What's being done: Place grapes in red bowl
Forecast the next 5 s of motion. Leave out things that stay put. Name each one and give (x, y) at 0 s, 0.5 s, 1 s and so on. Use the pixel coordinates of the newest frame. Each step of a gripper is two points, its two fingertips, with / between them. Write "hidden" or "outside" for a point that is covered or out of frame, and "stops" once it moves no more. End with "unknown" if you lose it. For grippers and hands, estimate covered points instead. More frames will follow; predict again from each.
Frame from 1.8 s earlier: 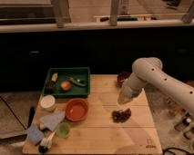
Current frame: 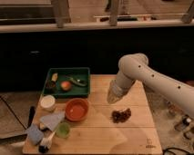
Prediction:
bunch of dark grapes: (121, 116) (121, 116) (121, 116) (121, 116) (121, 116) (121, 116) (121, 116) (119, 115) (115, 114) (112, 113) (109, 112)
robot's right gripper: (110, 104)/(109, 102) (104, 105)/(103, 103) (102, 108)/(98, 102) (115, 117)/(105, 100) (121, 121)/(110, 103) (124, 124)/(114, 106) (126, 124)/(116, 108) (124, 120)/(120, 114) (123, 117)/(122, 116) (123, 115)/(122, 114) (121, 106)/(120, 105)

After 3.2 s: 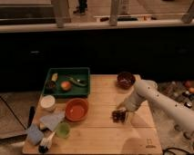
bunch of dark grapes: (121, 116) (117, 115) (114, 114) (111, 112) (108, 111) (104, 110) (101, 109) (98, 108) (94, 107) (91, 106) (88, 105)
robot's right gripper: (125, 123)/(118, 111) (123, 117)/(122, 116) (123, 117)/(122, 116) (122, 111)/(121, 110) (119, 104)/(118, 103) (115, 102)/(114, 101) (109, 101)/(107, 100) (104, 101)/(103, 100) (97, 102)/(96, 101) (93, 103)/(91, 103) (90, 104)/(89, 103)

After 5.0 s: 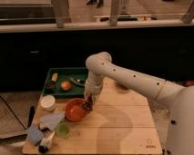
bunch of dark grapes: (88, 105) (87, 104) (86, 104) (85, 104) (84, 104) (83, 104) (82, 103) (80, 103) (79, 103) (78, 103) (77, 103)
robot's right gripper: (90, 104)/(89, 103) (87, 104)/(85, 104) (84, 105)/(83, 104) (81, 104)/(80, 104) (80, 103)/(79, 103) (80, 102)/(78, 102) (79, 102)/(78, 102) (79, 102)/(78, 102) stops

